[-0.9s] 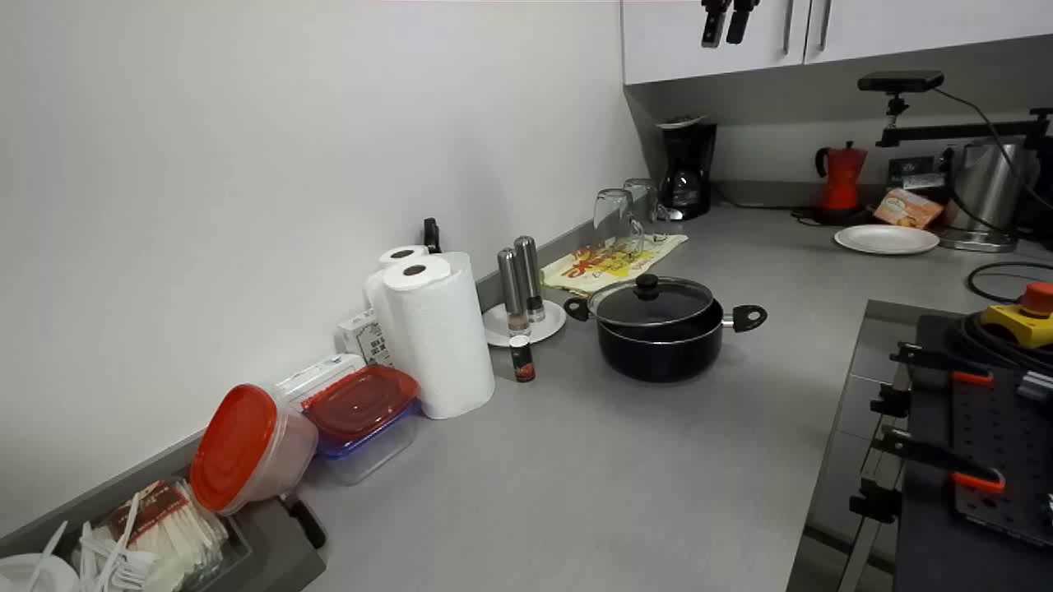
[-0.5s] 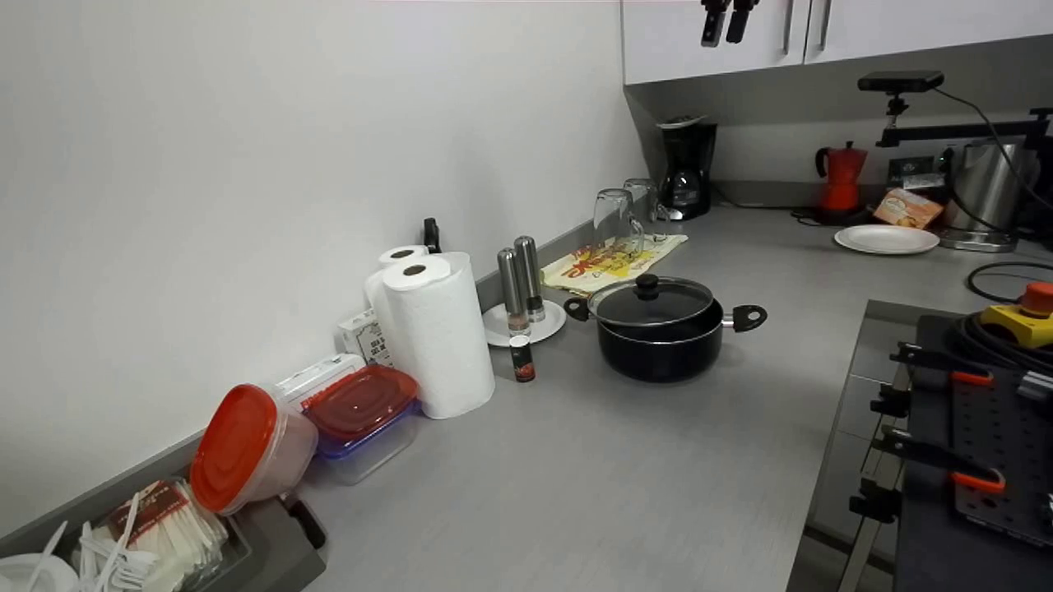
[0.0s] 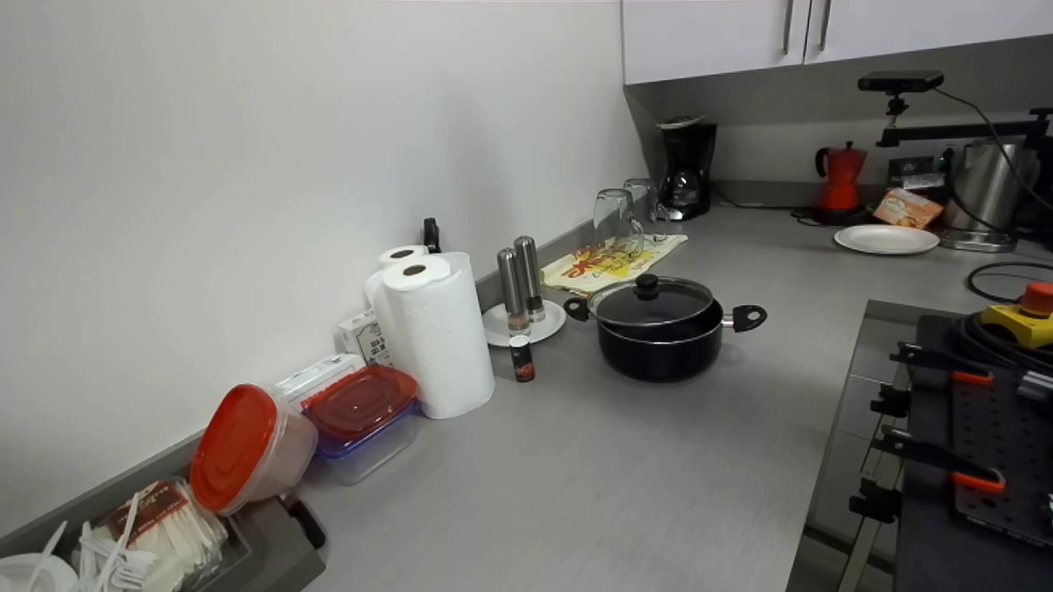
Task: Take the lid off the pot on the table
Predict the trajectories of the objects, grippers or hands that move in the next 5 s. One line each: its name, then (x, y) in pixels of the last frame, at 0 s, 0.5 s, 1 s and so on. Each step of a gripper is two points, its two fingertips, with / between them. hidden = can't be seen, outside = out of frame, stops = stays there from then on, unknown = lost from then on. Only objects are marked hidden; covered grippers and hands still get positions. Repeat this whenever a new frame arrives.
gripper: outside (636, 69)/(609, 77) (646, 181)/(622, 194) (666, 227)/(643, 242) (649, 238)/(626, 253) (656, 257)/(634, 274) (652, 255)/(630, 271) (656, 262)/(634, 278) (660, 265)/(639, 282) stops

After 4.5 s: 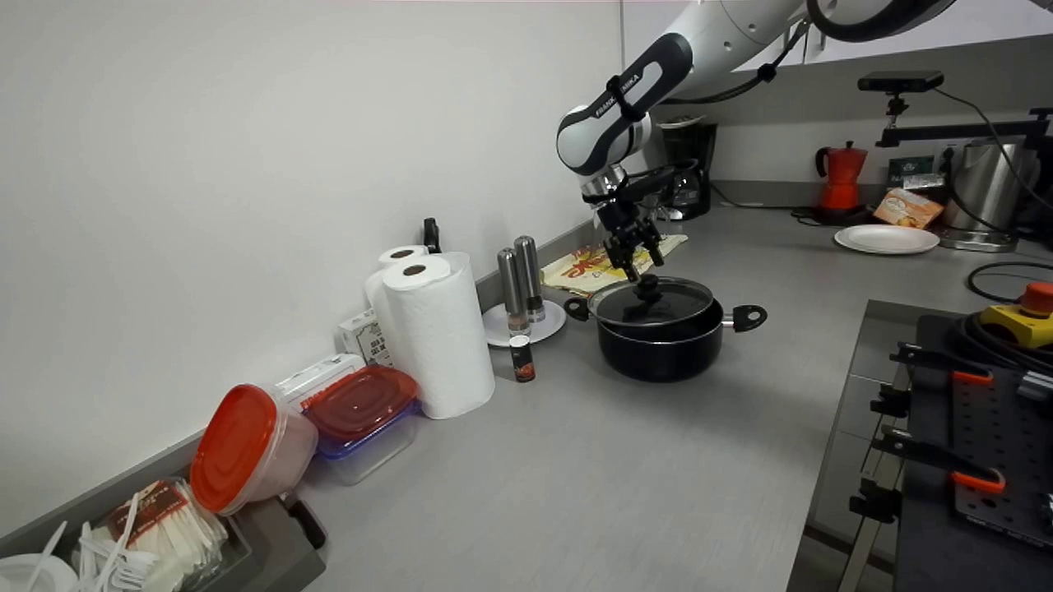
glass pot lid with black knob: (650, 301) (650, 300) (650, 300) (647, 295) (629, 254) (591, 215) (556, 224) (556, 321) (577, 429) (569, 430) (560, 431)
gripper: (661, 267)/(640, 284) (663, 272)/(642, 289) (661, 279)/(650, 288) (657, 273)/(646, 282) (642, 233)/(630, 241) (603, 186)/(595, 195) (564, 195)/(560, 206) (556, 285)/(559, 299) (570, 389)/(580, 409) (570, 407)/(578, 428) (557, 396)/(558, 417)

